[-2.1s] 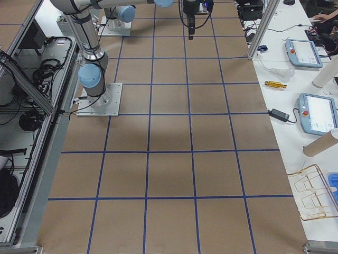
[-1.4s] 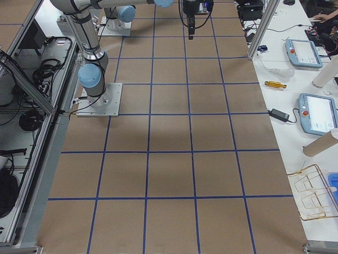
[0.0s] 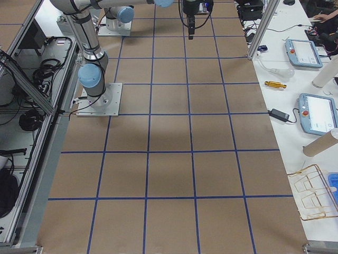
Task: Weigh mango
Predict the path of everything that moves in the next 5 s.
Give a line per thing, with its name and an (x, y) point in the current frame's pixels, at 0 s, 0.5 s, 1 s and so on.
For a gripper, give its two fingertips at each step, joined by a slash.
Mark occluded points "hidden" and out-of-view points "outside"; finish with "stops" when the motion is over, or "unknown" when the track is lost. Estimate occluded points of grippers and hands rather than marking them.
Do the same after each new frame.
robot's left gripper: outside outside (200, 2)/(193, 3) (199, 7)/(192, 8) (197, 8)/(191, 9) (199, 5)/(189, 6) outside outside outside outside outside

